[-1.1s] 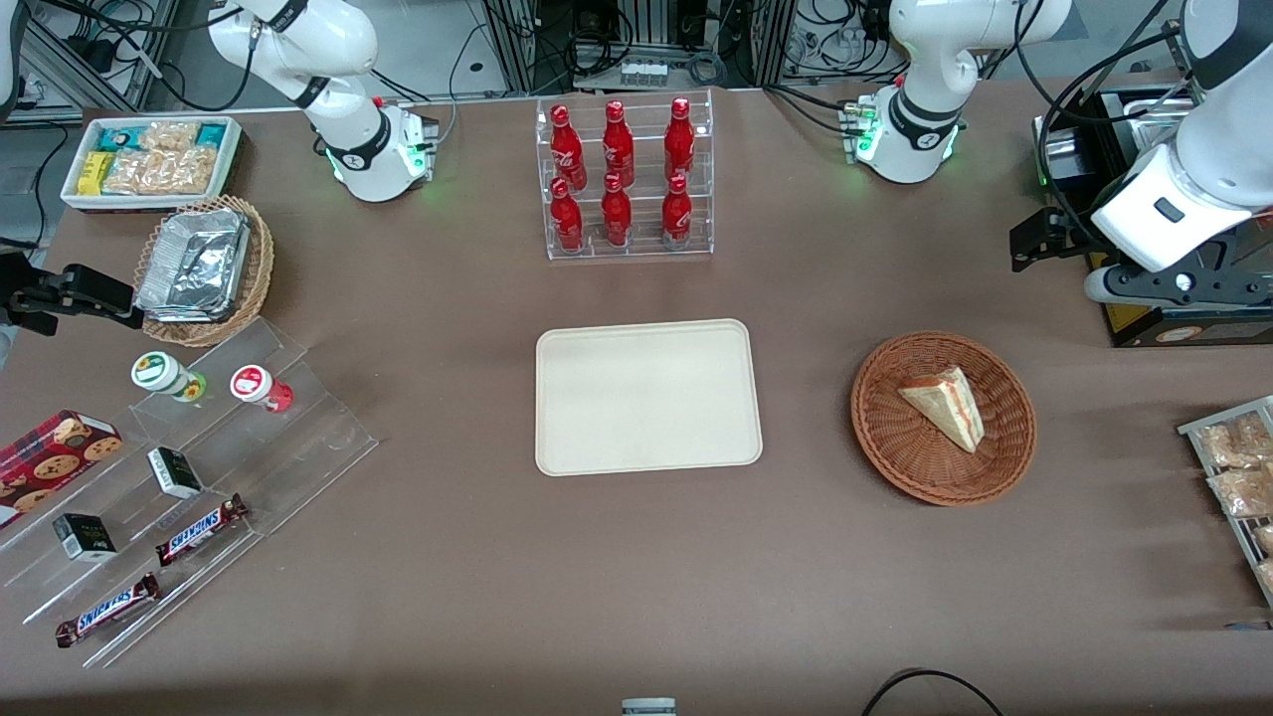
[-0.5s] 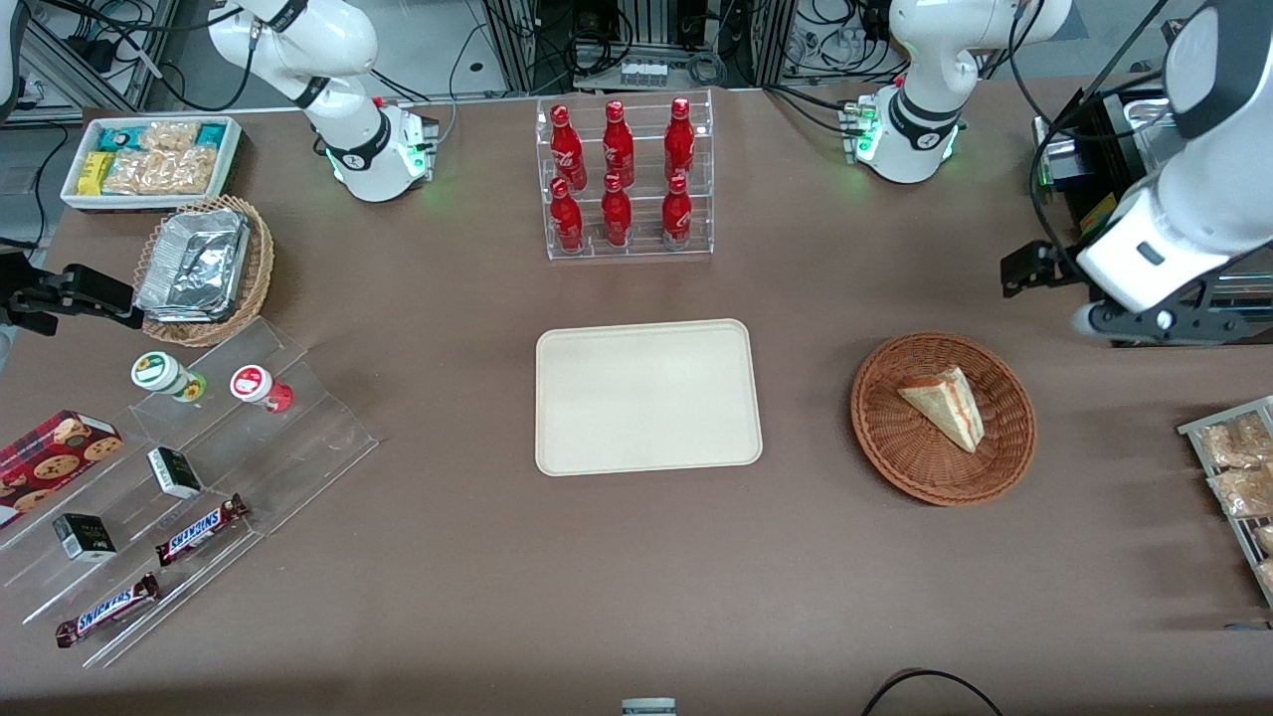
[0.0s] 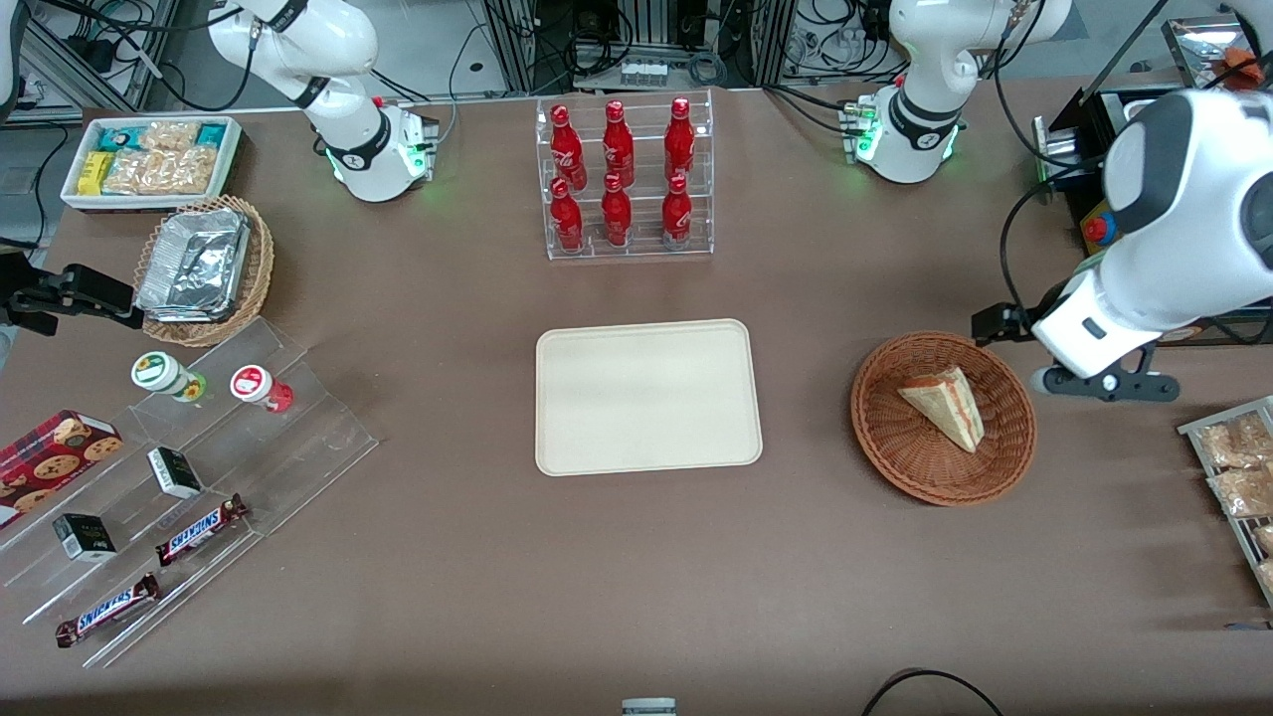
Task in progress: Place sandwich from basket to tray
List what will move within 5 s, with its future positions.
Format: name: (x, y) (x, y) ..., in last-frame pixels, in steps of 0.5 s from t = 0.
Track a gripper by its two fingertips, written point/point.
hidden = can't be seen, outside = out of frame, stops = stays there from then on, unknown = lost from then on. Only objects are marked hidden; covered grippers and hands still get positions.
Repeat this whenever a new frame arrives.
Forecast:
triangular sandwich: (947, 406) (947, 406) (947, 406) (947, 406) (947, 406) (947, 406) (948, 405) (932, 397) (878, 390) (797, 391) (722, 395)
gripper: (981, 341)/(1053, 345) (970, 364)/(1036, 365) (965, 384)/(1019, 357) (957, 398)/(1000, 364) (942, 403)/(979, 367) (932, 410)/(967, 375) (934, 402)/(953, 382) (936, 381)/(947, 372) (878, 363)/(887, 358) (786, 352)/(795, 350) (707, 363)/(715, 361)

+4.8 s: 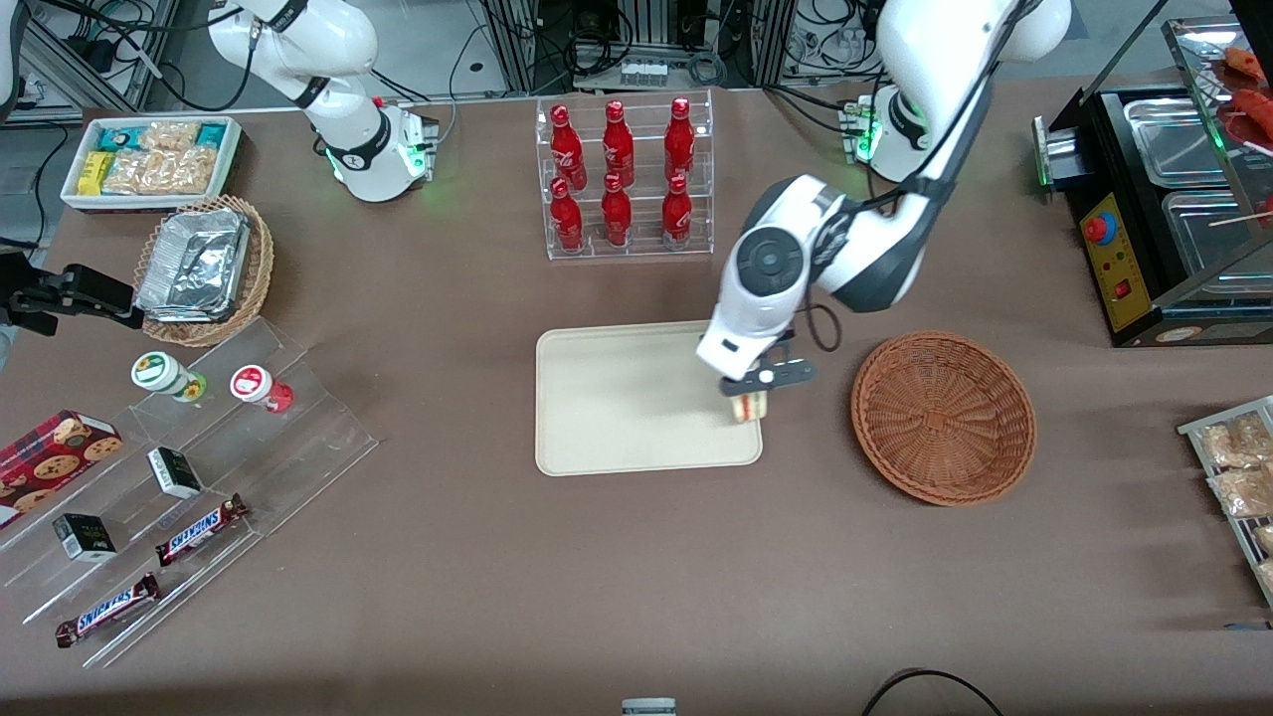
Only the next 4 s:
triangular sandwich: (748, 392) (694, 398) (658, 402) stops
gripper: (739, 354)/(749, 352) (680, 373)/(689, 372) (655, 376)/(664, 375) (648, 380)/(659, 378) (628, 384)/(667, 378) (618, 370)/(675, 362) (666, 382)/(726, 371) (761, 390)/(825, 384) (854, 361)/(922, 361)

